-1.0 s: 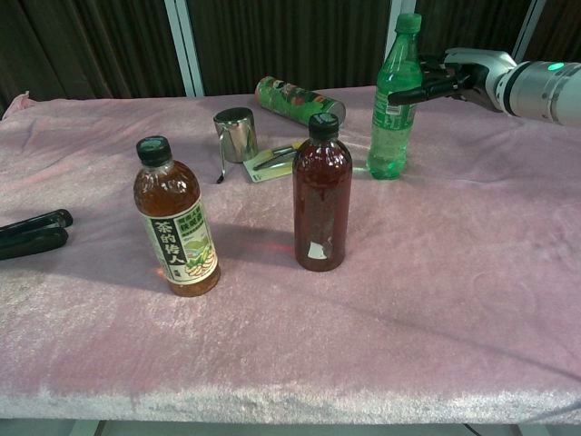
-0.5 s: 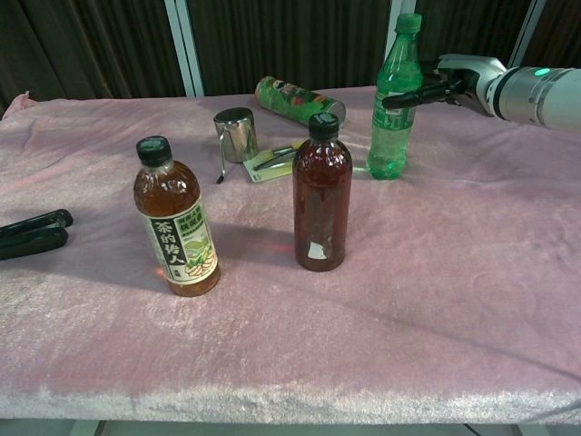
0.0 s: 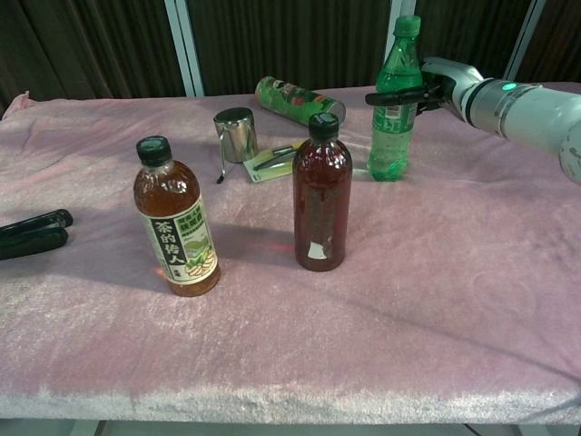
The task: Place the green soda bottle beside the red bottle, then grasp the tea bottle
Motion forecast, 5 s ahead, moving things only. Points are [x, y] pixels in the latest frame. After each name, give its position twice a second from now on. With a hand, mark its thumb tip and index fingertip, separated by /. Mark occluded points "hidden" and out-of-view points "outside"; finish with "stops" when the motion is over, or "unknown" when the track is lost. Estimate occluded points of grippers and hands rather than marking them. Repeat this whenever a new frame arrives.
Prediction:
green soda bottle: [395, 109] [398, 98] [421, 108] [417, 147] [400, 158] [402, 164] [407, 165] stops
left robot hand: outside outside outside outside outside outside outside outside [12, 265]/[38, 165] [64, 256]/[81, 158] [133, 257]/[145, 163]
right robot hand: [367, 99]/[381, 77] [371, 76]/[384, 60] [388, 91]/[395, 78] [381, 138]/[385, 126] [364, 153]/[368, 140] [367, 162]/[370, 148] [390, 171]/[378, 129] [428, 171]/[404, 79] outside outside outside

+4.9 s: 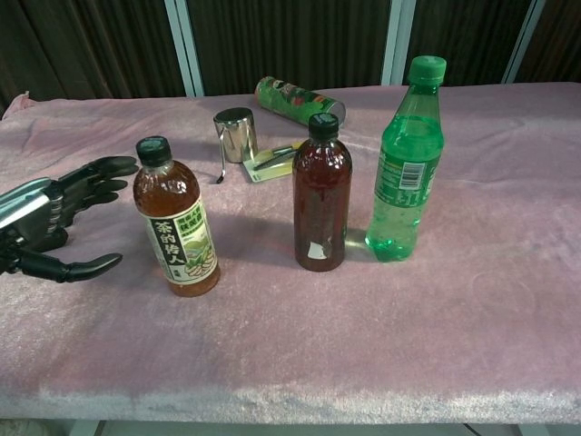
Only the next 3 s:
labeled tea bottle: [176, 221] [186, 218] [186, 214] [166, 167] [207, 170] [221, 186] [227, 196]
left robot hand: [121, 257]/[135, 161] [183, 258]/[182, 170] [192, 235]/[186, 173] [175, 187]/[162, 129] [217, 191]/[209, 131] [231, 206]/[223, 144] [236, 215]/[230, 153]

